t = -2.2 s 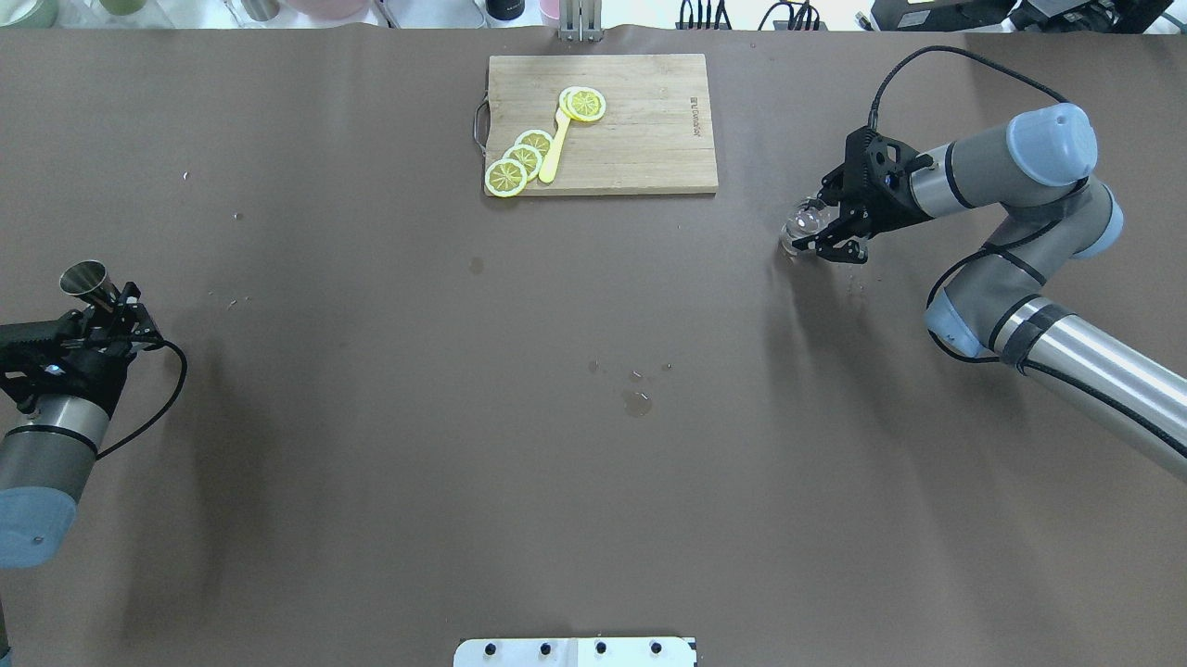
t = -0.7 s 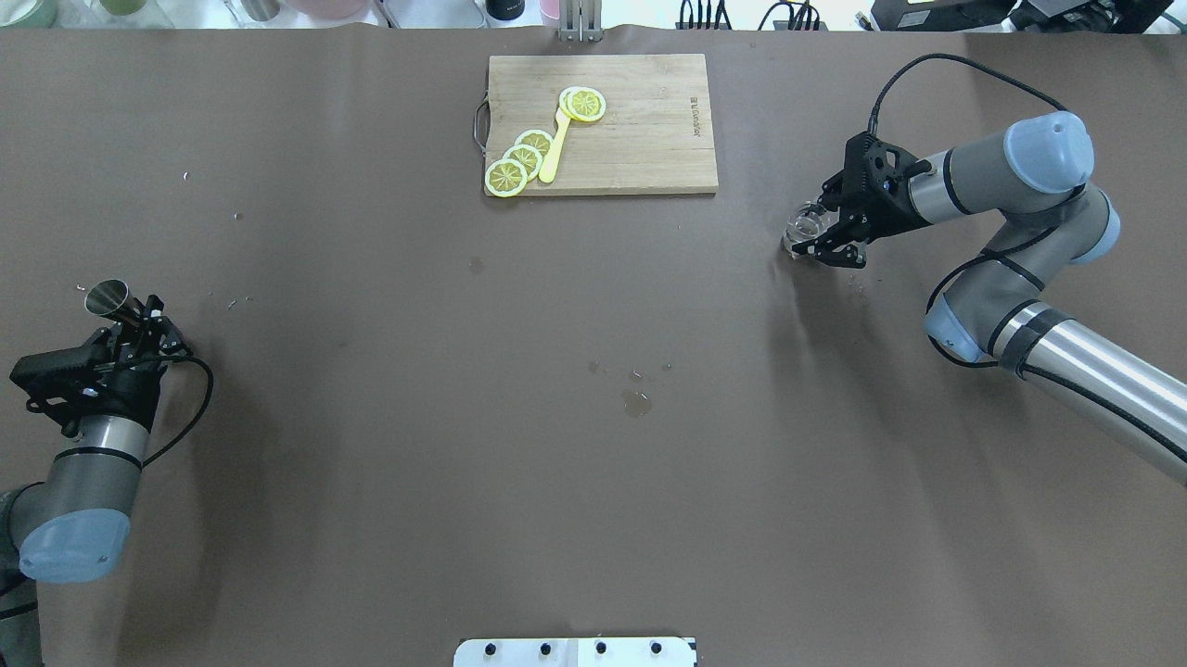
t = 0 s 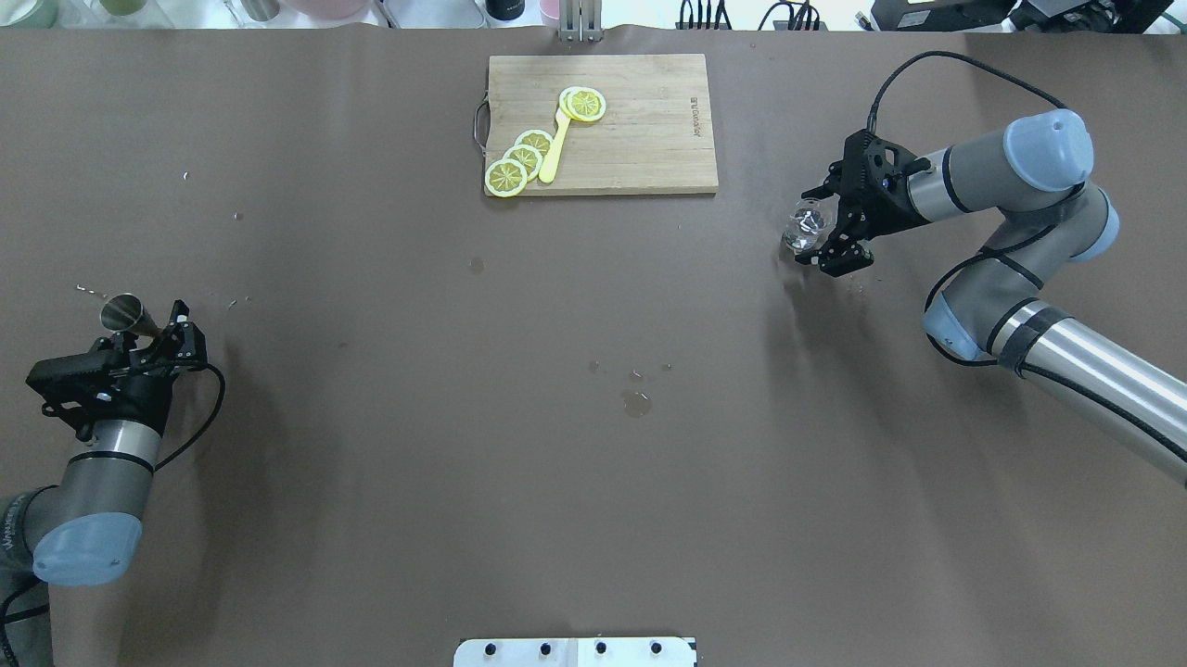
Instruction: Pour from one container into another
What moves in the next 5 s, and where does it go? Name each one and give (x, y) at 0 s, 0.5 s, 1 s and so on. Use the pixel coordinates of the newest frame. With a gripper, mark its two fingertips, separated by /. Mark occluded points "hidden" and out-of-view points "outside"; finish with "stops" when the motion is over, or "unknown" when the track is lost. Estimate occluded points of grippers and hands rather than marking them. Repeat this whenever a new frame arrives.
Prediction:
robot's left gripper: (146, 308)/(180, 303) (129, 319)/(199, 309) (134, 335)/(205, 327) (118, 361)/(194, 358) (145, 368)/(220, 365) (223, 366)/(299, 362) (288, 293)/(367, 289) (208, 223)/(291, 231) outside/(78, 204) outside outside
robot's right gripper: (798, 259)/(803, 202) (790, 252)/(798, 195) (789, 233)/(800, 176) (820, 180)/(839, 124) (898, 84)/(935, 38) (983, 41)/(1038, 8) (1068, 43)/(1137, 23) (1149, 88)/outside outside outside outside

